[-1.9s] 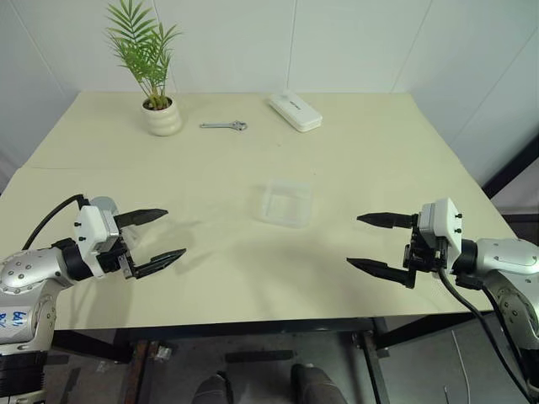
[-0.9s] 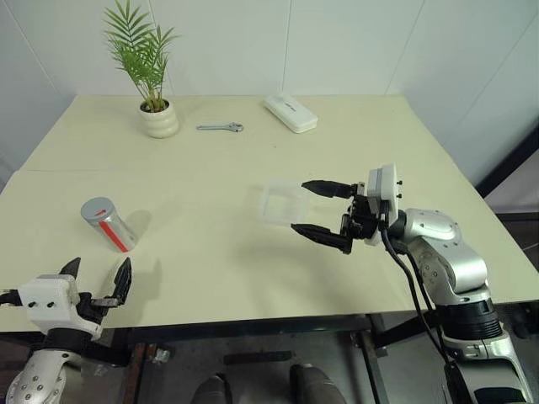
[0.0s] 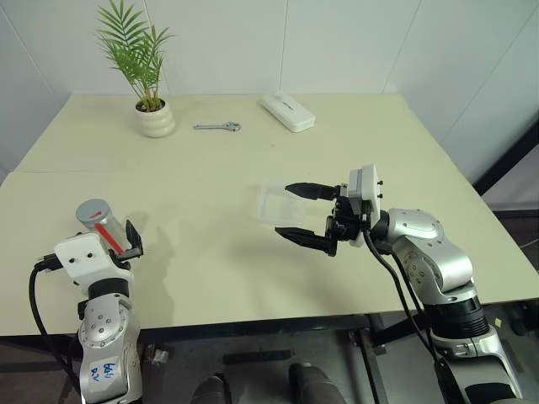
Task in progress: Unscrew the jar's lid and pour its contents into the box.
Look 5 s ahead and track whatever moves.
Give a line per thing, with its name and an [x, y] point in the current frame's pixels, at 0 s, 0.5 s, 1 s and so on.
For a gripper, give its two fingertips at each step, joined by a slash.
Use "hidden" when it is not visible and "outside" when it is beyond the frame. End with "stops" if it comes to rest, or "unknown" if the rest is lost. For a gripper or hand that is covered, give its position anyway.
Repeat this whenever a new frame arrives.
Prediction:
silver jar with red stripe: [106, 227] [109, 226] [108, 225] [116, 223] [176, 203] [229, 213] [243, 217] [246, 218] [251, 228] stops
grey jar lid with red mark: [93, 210] [97, 209] [94, 208] [103, 205] [168, 182] [225, 191] [241, 197] [245, 197] [250, 206] stops
left gripper: [80, 232]/[128, 220] [88, 221]/[135, 210] [87, 219]/[134, 208] [97, 217]/[126, 209] [169, 193]/[192, 199] [229, 200]/[245, 216] [245, 204]/[258, 223] [249, 205]/[262, 223] [255, 214]/[268, 235] [255, 218]/[268, 241] [254, 216]/[265, 239]
right gripper: [285, 187]/[275, 229] [283, 194]/[274, 236] [286, 196]/[276, 237] [287, 195]/[276, 237] [289, 182]/[276, 222] [265, 171]/[249, 207] [248, 175]/[230, 210] [244, 180]/[231, 207] [246, 189]/[238, 217] [241, 191]/[238, 224] [237, 187]/[230, 223]

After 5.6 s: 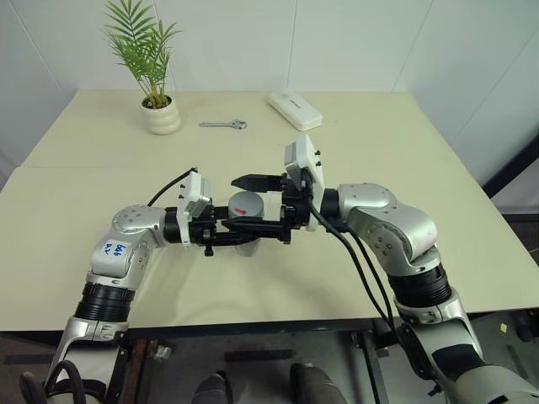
right gripper: [231, 183]/[221, 222] [236, 179]/[227, 217] [255, 175]/[247, 212] [287, 170]/[280, 203] [237, 177]/[227, 213] [234, 176]/[226, 213] [238, 180]/[230, 214] [242, 182]/[233, 213] [245, 184]/[237, 213] [265, 179]/[255, 208] [294, 168]/[283, 193]

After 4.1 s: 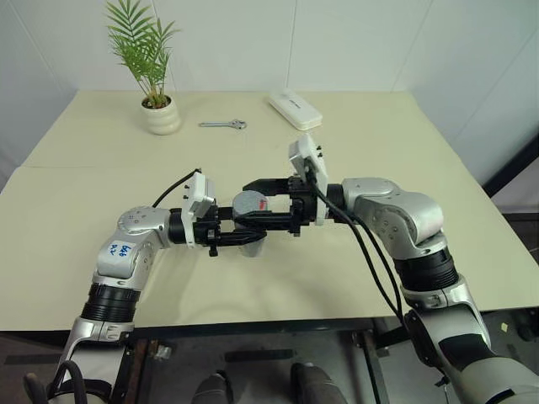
right gripper: [242, 188]/[233, 219] [271, 177]/[261, 205] [300, 166]/[288, 191] [282, 174]/[270, 200] [242, 178]/[231, 211] [241, 183]/[230, 215] [252, 183]/[243, 213] [255, 169]/[248, 198] [258, 155]/[252, 182] [246, 179]/[237, 210] [245, 183]/[237, 213]

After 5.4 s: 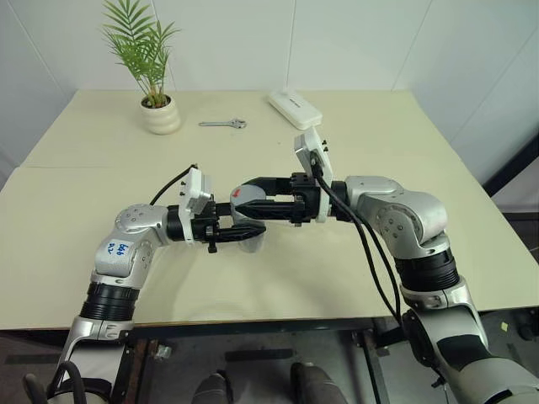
silver jar with red stripe: [249, 221] [242, 223] [234, 221] [240, 208] [237, 158] [265, 153] [288, 134] [299, 146] [251, 138] [199, 162] [154, 185]
grey jar lid with red mark: [248, 198] [315, 185] [381, 202] [383, 227] [390, 230] [401, 236] [403, 237] [403, 237] [399, 236] hidden hidden
left gripper: [253, 207]/[267, 228] [247, 210]/[260, 230] [239, 208]/[252, 227] [244, 195]/[258, 213] [240, 148]/[254, 163] [267, 147]/[281, 162] [286, 138]/[304, 128] [298, 144]/[317, 143] [254, 128]/[265, 144] [194, 154]/[217, 167] [143, 181]/[178, 183]
right gripper: [241, 185]/[234, 208] [308, 175]/[301, 189] [377, 189]/[366, 197] [397, 193]/[368, 205] [364, 198]/[345, 231] [366, 207]/[342, 233] [369, 209]/[342, 231] [365, 209]/[338, 229] [357, 212]/[331, 235] [345, 214]/[323, 241] [332, 215]/[314, 245]

